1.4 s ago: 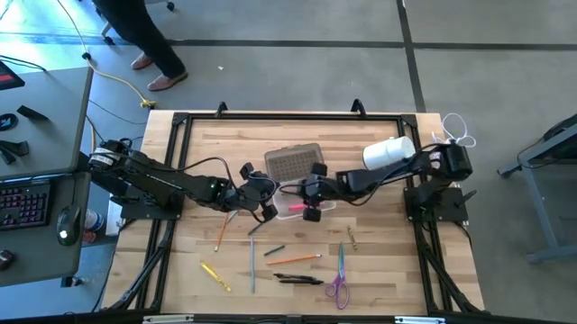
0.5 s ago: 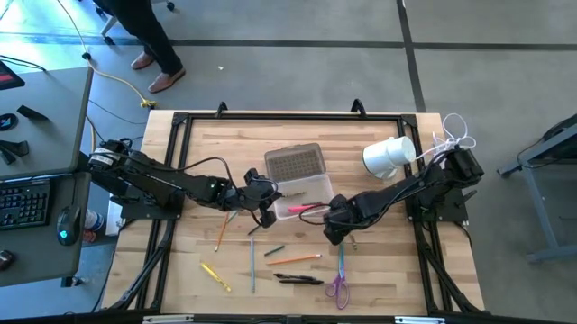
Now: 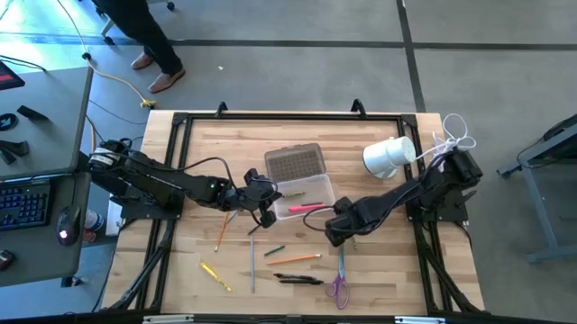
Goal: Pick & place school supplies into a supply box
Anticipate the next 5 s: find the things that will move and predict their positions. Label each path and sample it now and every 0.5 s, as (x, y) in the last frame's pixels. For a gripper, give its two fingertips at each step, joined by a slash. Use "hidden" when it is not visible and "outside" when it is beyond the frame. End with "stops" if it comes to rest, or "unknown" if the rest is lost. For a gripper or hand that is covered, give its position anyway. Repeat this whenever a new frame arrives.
olive crayon: (352, 238) (346, 233) (340, 229) (315, 210) (306, 197) stops
robot's right gripper: (344, 228)/(349, 225) (346, 230)/(351, 227) (343, 229)/(344, 228) (307, 206)/(307, 205) (303, 187)/(303, 187) (298, 194)/(300, 190) (305, 245)/(304, 239) (348, 297)/(344, 291) (322, 271)/(320, 266) (305, 257)/(304, 252) (306, 259)/(305, 255)

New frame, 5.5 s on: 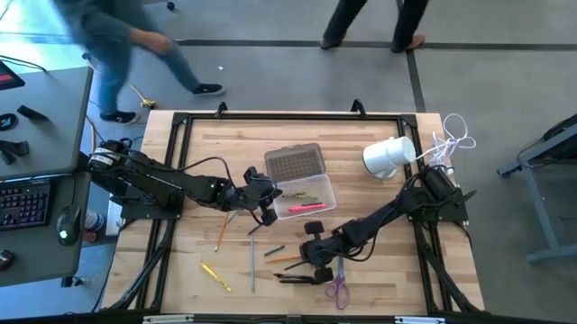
orange pencil: (293, 257) (314, 223) (307, 200) stops
black pen with clip: (295, 276) (295, 276) (295, 276) (295, 276) (295, 276) (295, 276) (294, 275) (292, 270) (286, 244) (315, 218) (311, 193)
green crayon: (274, 250) (274, 250) (274, 250) (274, 250) (274, 250) (274, 250) (274, 250) (274, 250) (274, 248) (272, 232) (270, 223)
robot's right gripper: (304, 258)/(304, 257) (314, 208)/(314, 207) (315, 199)/(315, 199) (307, 216)/(307, 211) (311, 275)/(307, 265) (311, 281)/(307, 270) (308, 272)/(304, 261) (307, 265)/(305, 260) (300, 244)/(300, 243) (322, 197)/(322, 196) (321, 197)/(321, 193)

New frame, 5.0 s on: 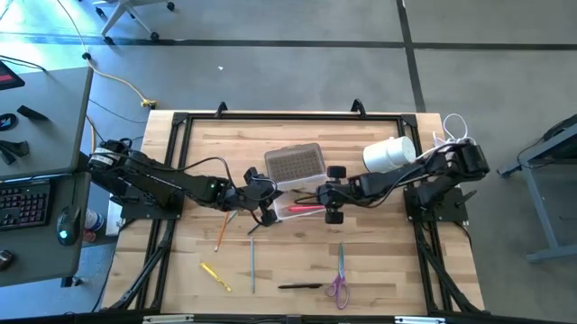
black pen: (300, 286) (300, 286) (300, 286) (300, 286) (298, 282) (291, 270) (295, 246) (302, 210) (306, 199) stops
robot's right gripper: (321, 197)/(321, 193) (310, 255)/(308, 249) (323, 288)/(320, 280) (317, 291)/(312, 280) (313, 278)/(310, 269) (306, 262)/(305, 260) (306, 246)/(306, 245) (316, 195)/(316, 194) (315, 196)/(315, 191) (313, 235)/(311, 226) (331, 272)/(327, 263)

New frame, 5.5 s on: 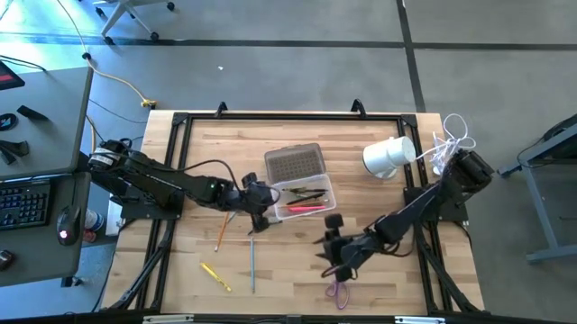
robot's left gripper: (275, 201)/(275, 203) (259, 194)/(260, 195) (255, 187)/(256, 189) (251, 187)/(251, 189) (242, 189)/(247, 196) (235, 190)/(240, 197) (241, 200)/(246, 206) (243, 194)/(248, 200) (243, 196)/(248, 202) (247, 195)/(252, 201) (252, 186)/(257, 190)

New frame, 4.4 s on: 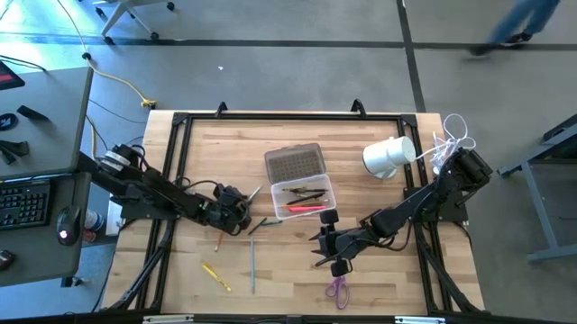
pale green pencil: (243, 205) (243, 202) hidden hidden hidden (236, 184) stops
orange pencil: (224, 226) (224, 226) (204, 223) (188, 221) stops
robot's left gripper: (247, 197)/(252, 203) (250, 187)/(256, 192) (256, 187)/(257, 188) (273, 183)/(274, 183) (282, 179)/(284, 182) (252, 186)/(257, 194) (251, 214)/(254, 221) (251, 196)/(257, 202) (246, 191)/(252, 196) (233, 178)/(239, 182) (235, 174)/(242, 178)
robot's right gripper: (311, 251)/(310, 242) (311, 251)/(310, 242) (311, 251)/(310, 241) (311, 251)/(310, 242) (311, 251)/(310, 242) (311, 251)/(310, 242) (303, 240)/(304, 231) (279, 231)/(278, 222) (268, 230)/(267, 223) (271, 226)/(270, 219) (268, 225)/(268, 224)

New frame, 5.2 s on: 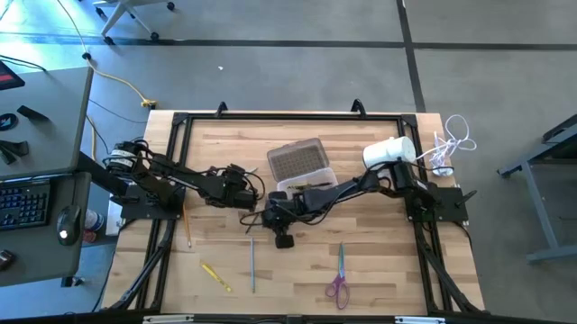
robot's left gripper: (235, 174)/(242, 178) (235, 174)/(242, 178) (238, 175)/(244, 179) (238, 175)/(245, 179) (238, 175)/(245, 179) (240, 177)/(246, 182) (216, 174)/(222, 181) (223, 193)/(228, 199) (234, 187)/(239, 194) (232, 177)/(237, 182) (230, 180)/(235, 185)
robot's right gripper: (268, 227)/(268, 226) (291, 201)/(291, 201) (303, 200)/(303, 200) (287, 203)/(288, 196) (264, 231)/(263, 223) (266, 234)/(265, 226) (270, 235)/(268, 227) (271, 240)/(270, 232) stops

